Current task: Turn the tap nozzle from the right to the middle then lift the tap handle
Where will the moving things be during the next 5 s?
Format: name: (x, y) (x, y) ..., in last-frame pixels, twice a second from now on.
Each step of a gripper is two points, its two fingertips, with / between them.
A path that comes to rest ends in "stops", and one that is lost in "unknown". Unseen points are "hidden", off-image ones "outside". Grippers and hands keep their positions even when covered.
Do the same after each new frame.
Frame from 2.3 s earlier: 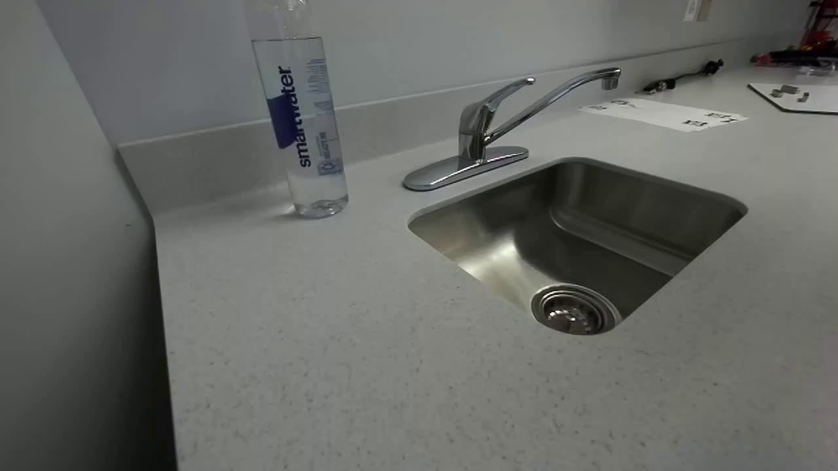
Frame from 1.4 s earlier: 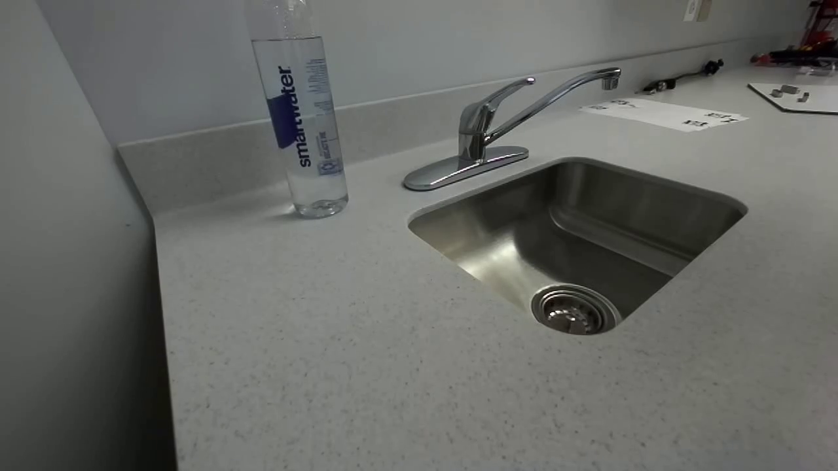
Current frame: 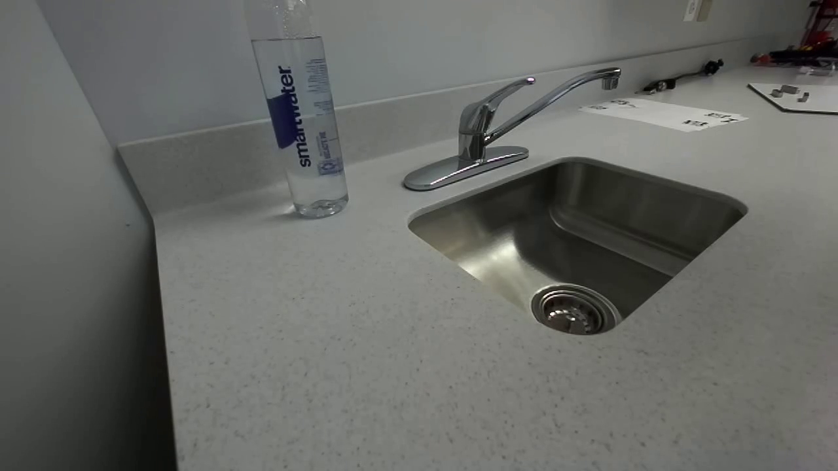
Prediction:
gripper: outside outside outside outside outside outside (755, 8)/(713, 13) (680, 32)/(626, 35) (635, 37)/(579, 37) (605, 45)/(550, 44) (591, 61)/(539, 61)

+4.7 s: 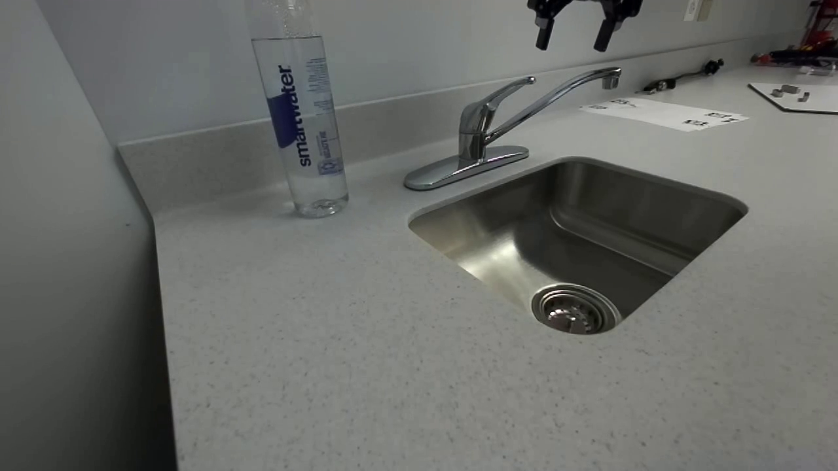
gripper: (597, 52)/(543, 51) (589, 65)/(538, 66) (589, 77)/(538, 79) (596, 88)/(545, 90) (616, 85)/(565, 89) (622, 84)/(571, 86) (633, 87)/(582, 90) (638, 96)/(587, 101) (632, 101)/(581, 106) (621, 104)/(569, 110) (635, 98)/(584, 106)

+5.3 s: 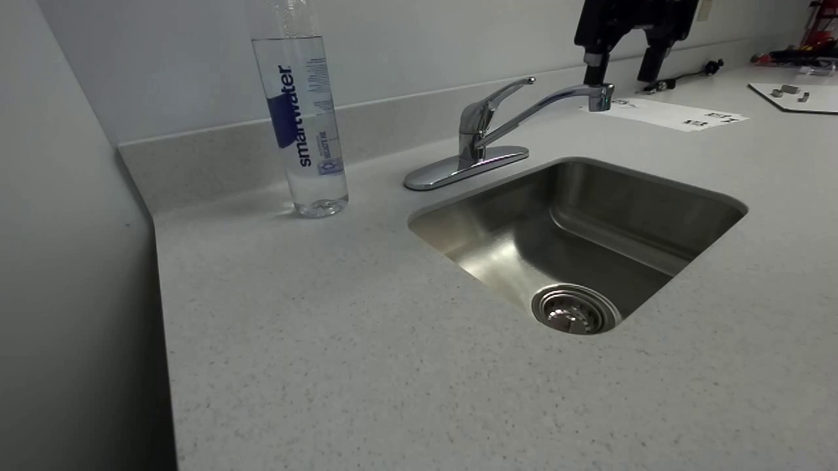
chrome tap handle: (492, 103) (492, 103) (492, 103) (492, 103) (489, 101) (477, 95) stops
gripper: (644, 82)/(594, 90) (641, 61)/(591, 66) (624, 77)/(575, 82) (597, 88)/(549, 93) (581, 96)/(534, 101) (553, 78)/(503, 78) (533, 69)/(482, 65) (531, 69)/(480, 66) (537, 66)/(486, 63) (553, 45)/(503, 38) (582, 7)/outside

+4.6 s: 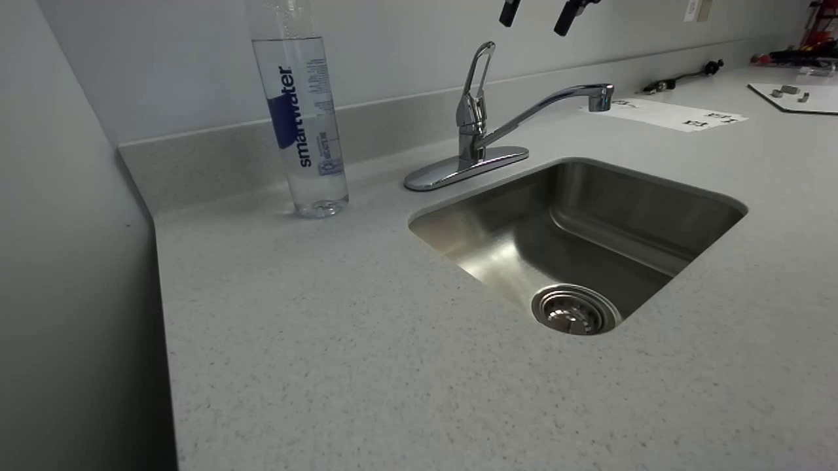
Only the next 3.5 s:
gripper: (557, 35)/(506, 26) (590, 3)/outside outside outside outside stops

